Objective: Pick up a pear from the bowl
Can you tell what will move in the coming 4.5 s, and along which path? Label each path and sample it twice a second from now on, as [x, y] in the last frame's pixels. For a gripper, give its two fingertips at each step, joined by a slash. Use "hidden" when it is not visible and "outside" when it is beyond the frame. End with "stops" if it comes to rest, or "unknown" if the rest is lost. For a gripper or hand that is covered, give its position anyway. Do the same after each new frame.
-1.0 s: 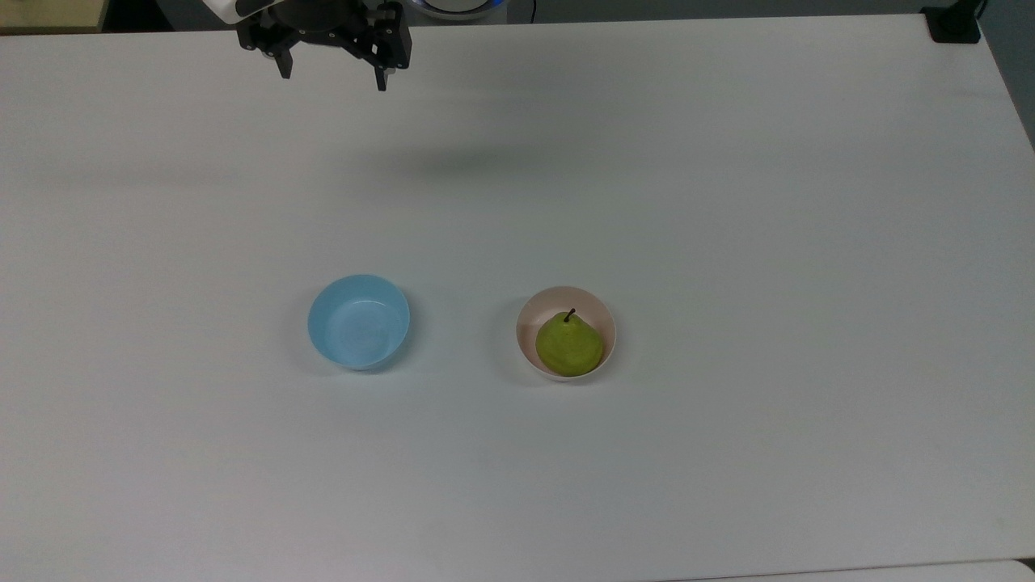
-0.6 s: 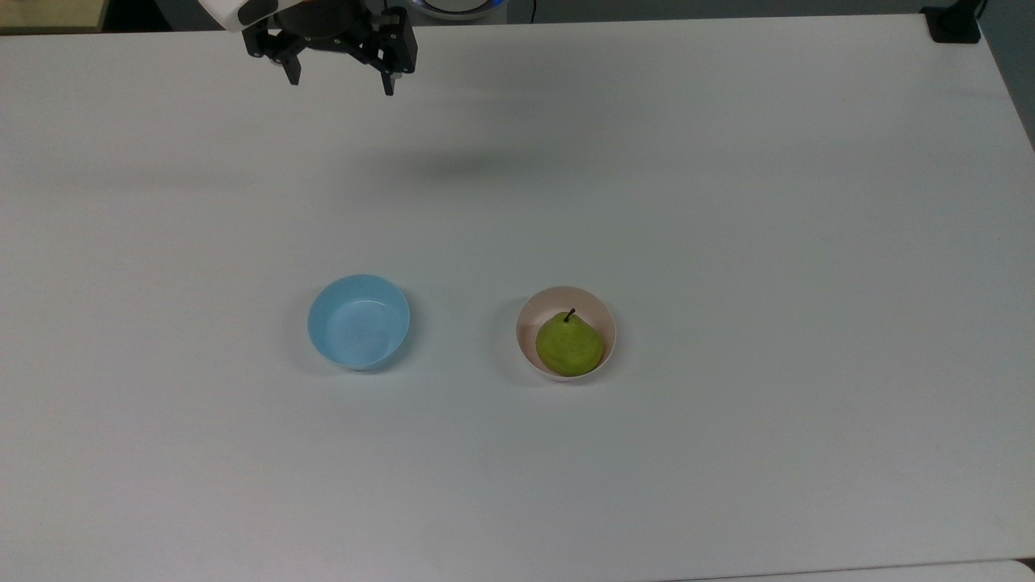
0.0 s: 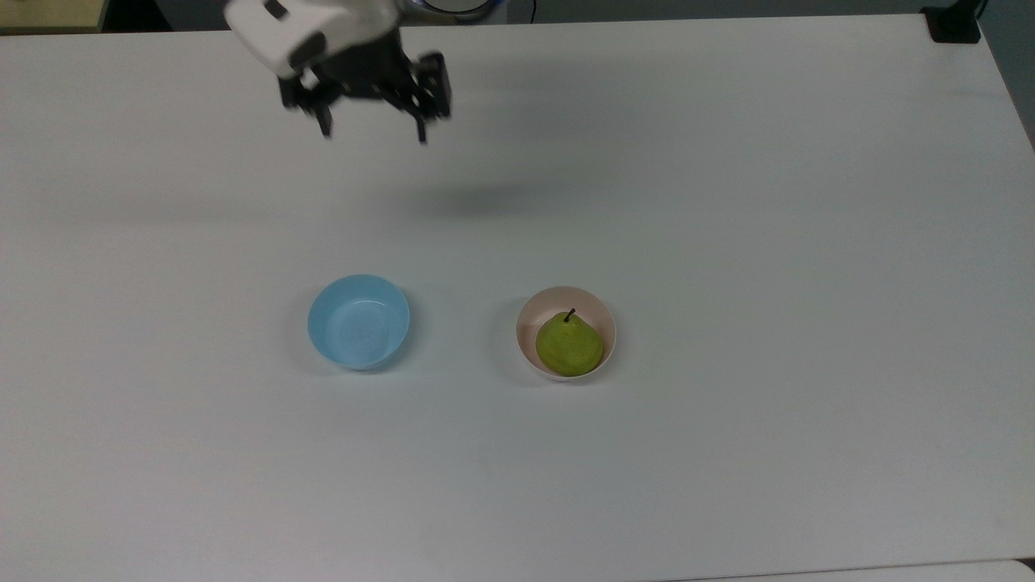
green pear: [569, 344] [569, 344] [569, 344] [565, 344] [575, 340] [542, 260] [433, 163] [430, 195] [425, 209] [424, 212]
gripper: [335, 134]/[421, 139] [471, 289]/[553, 282] [545, 342]/[618, 330] [539, 355]/[602, 344] [552, 352]/[607, 339] [520, 279]/[581, 263] [403, 175]/[460, 154] [409, 211]/[459, 191] [403, 229]/[464, 206] [384, 211]/[456, 196]

